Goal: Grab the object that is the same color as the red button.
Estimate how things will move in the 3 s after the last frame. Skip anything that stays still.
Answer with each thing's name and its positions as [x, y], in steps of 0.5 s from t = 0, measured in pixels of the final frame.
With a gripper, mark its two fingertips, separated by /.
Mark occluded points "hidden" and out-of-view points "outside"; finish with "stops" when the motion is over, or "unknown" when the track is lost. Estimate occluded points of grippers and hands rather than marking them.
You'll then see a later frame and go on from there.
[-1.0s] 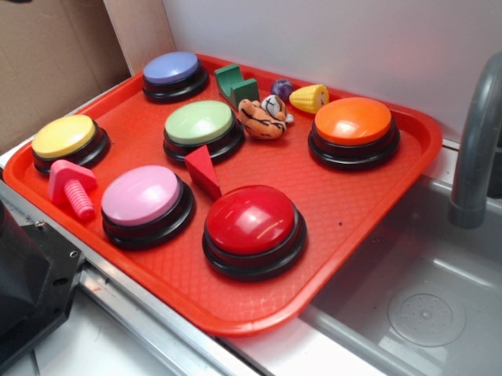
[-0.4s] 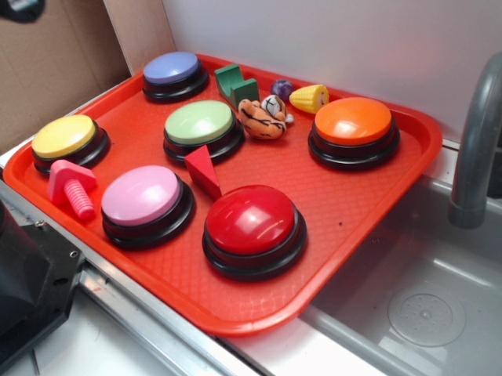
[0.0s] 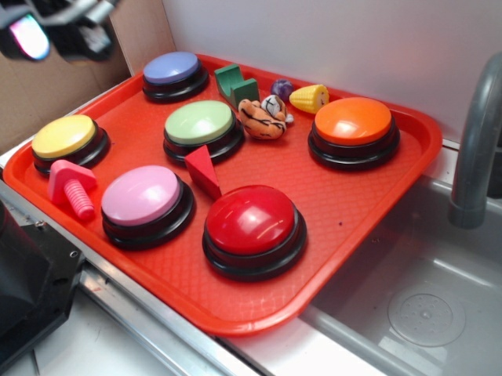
red triangular block: [203, 170] [203, 170] [203, 170] [203, 170] [203, 170] [203, 172] [193, 163]
robot's right gripper: [53, 63]/[104, 61] [118, 107]/[180, 102] [152, 134]/[212, 125] [174, 158]/[231, 151] [182, 171]/[237, 165] [192, 174]/[230, 169] [183, 166]/[222, 162]

